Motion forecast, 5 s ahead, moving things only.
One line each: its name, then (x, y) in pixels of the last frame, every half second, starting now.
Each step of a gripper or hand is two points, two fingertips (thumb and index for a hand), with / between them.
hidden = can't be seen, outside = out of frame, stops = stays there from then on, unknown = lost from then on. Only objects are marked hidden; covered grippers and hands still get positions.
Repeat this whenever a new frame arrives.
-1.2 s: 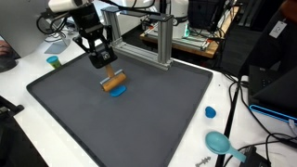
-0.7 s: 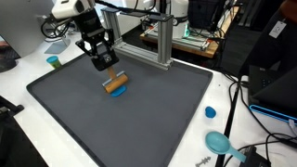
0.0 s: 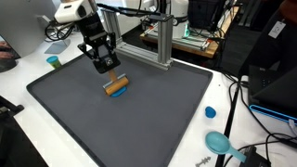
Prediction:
wooden dough roller: (115, 82) (115, 82) (116, 83) (117, 84) (117, 84) (118, 85) (114, 88) (98, 79) (110, 69) (112, 71) (108, 73)
hand on the left: (4, 49)/(11, 46) (4, 48)/(10, 47) (4, 49)/(10, 47) (4, 50)/(10, 47) (4, 50)/(10, 47) (3, 55)/(8, 55) (4, 58)/(12, 59) (6, 58)/(15, 60) stops
hand on the right: outside (265, 3)/(260, 1) (258, 2)/(253, 2) (251, 1)/(246, 3) (249, 3)/(241, 9) (253, 4)/(244, 13) outside outside outside outside outside
gripper: (103, 65)/(112, 60) (106, 64)/(115, 60) (106, 64)/(115, 59) (107, 66)/(116, 61) (106, 67)/(115, 62) (106, 68)/(115, 63) (110, 72)/(119, 67) (77, 54)/(90, 51) (99, 43)/(110, 39) (105, 48)/(116, 44) (96, 50)/(108, 50)

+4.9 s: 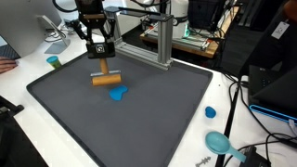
wooden dough roller: (105, 74) (114, 72) (118, 76) (116, 79) (115, 82) (114, 82) (114, 76) (112, 61) (112, 45) (130, 24) (137, 26)
gripper: (95, 50)/(107, 49) (104, 52)/(114, 51) (107, 55)/(117, 55) (107, 58)/(117, 58) (104, 61)/(115, 60) (102, 65)/(111, 65) (102, 59)/(111, 58) (99, 53)/(109, 53) (102, 13)/(113, 15) outside outside

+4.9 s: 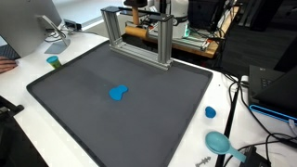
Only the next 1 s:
wooden dough roller: (136, 26) (142, 28) (148, 31)
gripper: outside (141, 3)/(149, 4) (144, 1)/(152, 2)

